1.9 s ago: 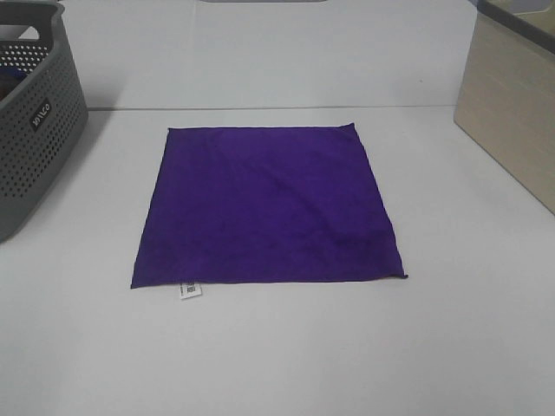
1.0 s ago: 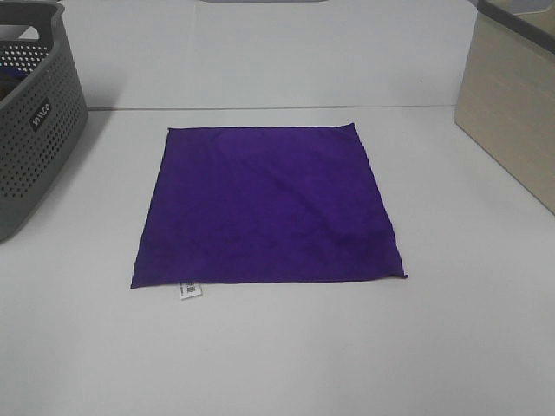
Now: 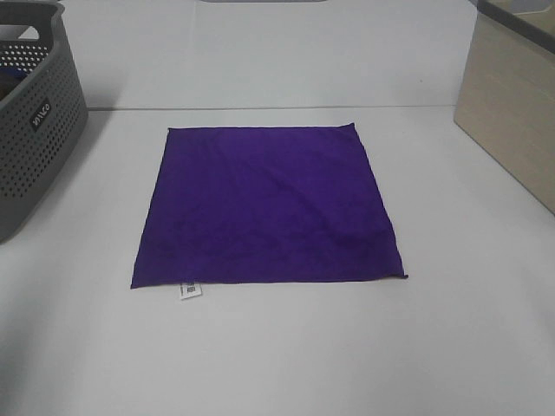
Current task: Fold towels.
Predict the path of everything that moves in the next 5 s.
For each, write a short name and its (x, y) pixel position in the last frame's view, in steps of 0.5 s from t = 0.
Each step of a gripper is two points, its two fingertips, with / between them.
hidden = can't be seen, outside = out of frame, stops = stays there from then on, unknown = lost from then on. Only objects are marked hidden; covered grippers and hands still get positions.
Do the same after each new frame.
purple towel: (269, 208) (269, 208) (269, 208) (269, 208) (269, 208) (269, 208) (276, 209) (282, 211) (279, 200) (273, 176) (270, 156)
left gripper: outside (96, 224)/(12, 236) (139, 251)/(68, 261) (153, 244)/(86, 260) (166, 238)/(104, 258) (192, 236)/(132, 253) (243, 231)/(191, 244) (225, 255)/(220, 259) (214, 237)/(209, 242) (197, 198)/(192, 202) (191, 155)/(186, 158)
right gripper: outside (522, 203)/(551, 223) (441, 224)/(496, 248) (418, 224)/(469, 248) (394, 223)/(442, 248) (369, 222)/(415, 245) (340, 232)/(379, 238) (361, 239)/(367, 243) (357, 209)/(363, 213) (354, 147)/(360, 151) (344, 109)/(349, 112)

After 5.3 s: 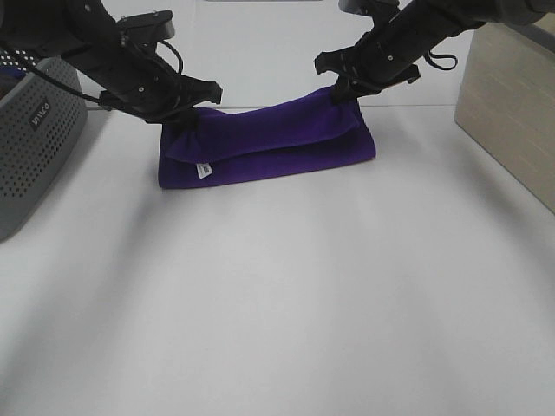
purple towel: (269, 146) (267, 151) (267, 152) (267, 153) (267, 153) (271, 152) (276, 154) (254, 154) (240, 153) (265, 159) (274, 159)
left gripper: (193, 124)/(188, 127) (204, 126)/(198, 129) (209, 136)/(185, 136) (209, 142)/(156, 143) (193, 144)/(147, 161) (204, 146)/(162, 170) (228, 156)/(201, 168) (198, 146)/(193, 149) (208, 123)/(202, 126) (269, 134)/(264, 138) (307, 139)/(287, 142)
right gripper: (333, 98)/(338, 101) (331, 115)/(337, 119) (338, 112)/(358, 111) (354, 114)/(399, 104) (365, 109)/(412, 99) (372, 107)/(421, 97) (373, 108)/(422, 98) (378, 83)/(429, 75) (386, 43)/(442, 38) (392, 19)/(452, 14) (387, 15)/(446, 12)

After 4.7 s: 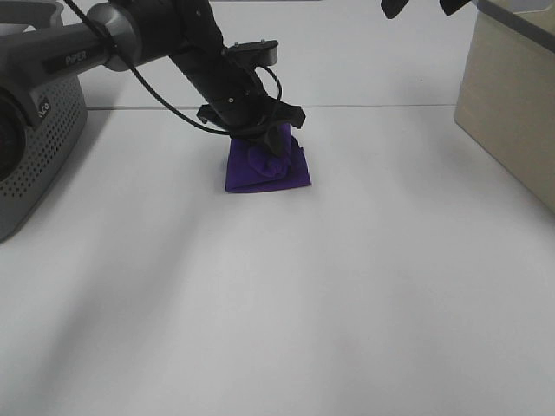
purple towel: (267, 161) (279, 158) (292, 159) stops
left gripper: (284, 153)/(279, 155) (326, 126)/(295, 130) (362, 72)/(330, 94) (303, 28)/(267, 39) (130, 14)/(79, 4) outside outside outside outside outside outside

